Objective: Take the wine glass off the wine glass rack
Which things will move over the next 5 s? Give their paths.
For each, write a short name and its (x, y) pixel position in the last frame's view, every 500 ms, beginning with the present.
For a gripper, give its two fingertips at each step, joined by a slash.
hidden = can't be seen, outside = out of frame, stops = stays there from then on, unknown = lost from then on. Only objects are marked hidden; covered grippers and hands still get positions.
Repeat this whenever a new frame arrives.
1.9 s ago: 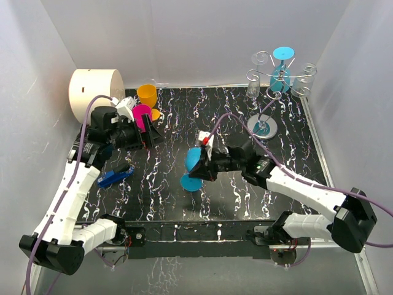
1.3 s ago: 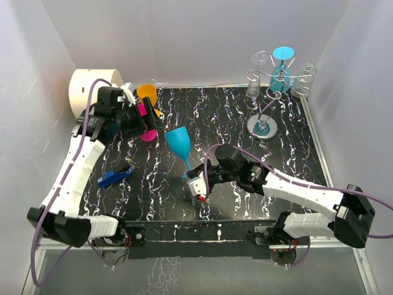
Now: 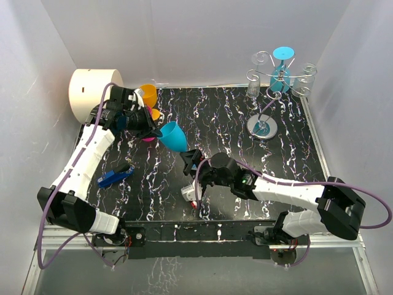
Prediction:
blue plastic wine glass: (178, 143) (154, 148) (142, 141) stops
robot's left gripper: (161, 135)/(161, 134) (135, 143)/(136, 143) (125, 133)/(126, 132) (123, 133)/(127, 132) (114, 132)/(133, 126) (135, 133)/(153, 129) (147, 138)/(163, 133) (148, 138)/(163, 135) stops
robot's right gripper: (189, 172)/(180, 155) (185, 162)/(196, 140) (190, 130)/(211, 122) (192, 124)/(214, 117) (216, 79)/(244, 75) (258, 55)/(286, 59) (303, 50)/(325, 62) (303, 59)/(328, 67) (301, 63)/(328, 65) (299, 65)/(325, 65) (297, 66)/(320, 65)

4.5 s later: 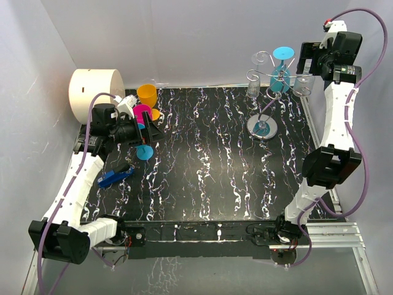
robot's right gripper: (298, 65)/(324, 65) (297, 66)/(320, 65) (297, 64)/(319, 63) (296, 65)/(314, 64) (299, 65)/(313, 64) (299, 65)/(313, 64) (300, 64)/(314, 64) (302, 63)/(317, 63) (305, 63)/(320, 64) stops

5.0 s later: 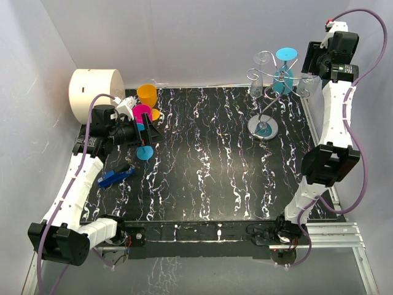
clear wine glass: (307, 82) (308, 85) (307, 85) (307, 85) (306, 85) (304, 85) (302, 84) (302, 83) (304, 81) (308, 80) (317, 80)
robot's right gripper: (306, 65)/(321, 66) (308, 67)/(323, 68) (304, 69)/(319, 70) (304, 67)/(319, 68) (302, 67)/(317, 67) (298, 67)/(312, 67) (295, 68)/(309, 67) (297, 65)/(311, 64) (299, 63)/(313, 63) (304, 59)/(318, 60) (319, 61)/(334, 64)

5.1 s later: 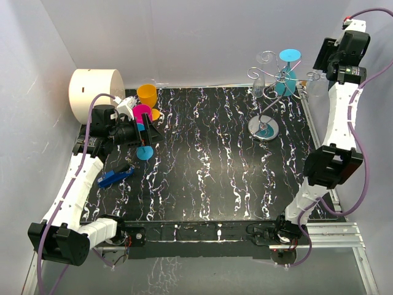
clear wine glass: (319, 81) (327, 96) (307, 127) (284, 134) (261, 139) (246, 143) (240, 142) (212, 142) (184, 118) (174, 115) (173, 114)
robot's left gripper: (148, 140)/(164, 138) (149, 141)/(165, 139) (159, 145)/(173, 143) (193, 153)/(202, 150) (223, 160)/(229, 154) (234, 152)/(236, 146) (237, 144)/(237, 144) (209, 140)/(210, 140) (188, 121)/(189, 121) (177, 118)/(179, 118) (173, 113)/(174, 113)
robot's right gripper: (321, 61)/(336, 64) (331, 74)/(348, 79) (309, 107)/(324, 112) (269, 129)/(279, 134) (256, 123)/(262, 129) (252, 124)/(256, 130) (250, 126)/(253, 132) (246, 136)/(257, 145) (247, 140)/(261, 146) (247, 144)/(263, 150) (247, 145)/(262, 151)

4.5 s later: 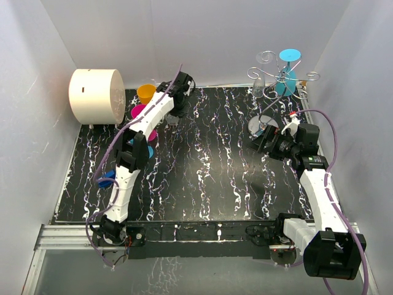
robot's left gripper: (177, 117)/(178, 117) (173, 113)/(174, 113) (173, 113)/(176, 113) (171, 110)/(180, 111) (169, 101)/(185, 102) (164, 132)/(179, 135) (163, 141)/(178, 144) (163, 142)/(179, 143) stops
robot's right gripper: (247, 144)/(263, 150) (247, 145)/(262, 151) (247, 142)/(263, 147) (252, 139)/(270, 144) (265, 128)/(288, 132) (278, 66)/(304, 71) (262, 56)/(288, 58) (270, 52)/(295, 55) (298, 44)/(313, 56) (298, 47)/(304, 58) (298, 52)/(301, 61)

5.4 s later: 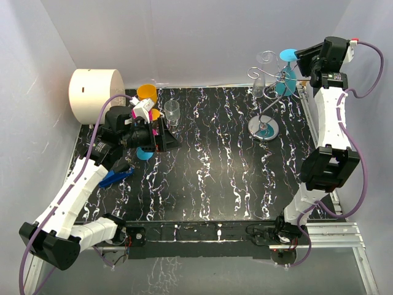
blue plastic wine glass: (287, 73) (287, 73) (287, 73) (287, 73) (287, 72) (290, 71) (294, 70) (294, 70) (288, 71) (281, 62) (274, 53)
robot's right gripper: (298, 53)/(300, 61) (297, 56)/(298, 60) (299, 58)/(299, 61) (298, 58)/(298, 61) (298, 57)/(298, 59) (300, 56)/(300, 57) (305, 56)/(305, 57) (307, 55)/(307, 56) (300, 57)/(300, 58) (292, 53)/(292, 54) (282, 34)/(282, 36)

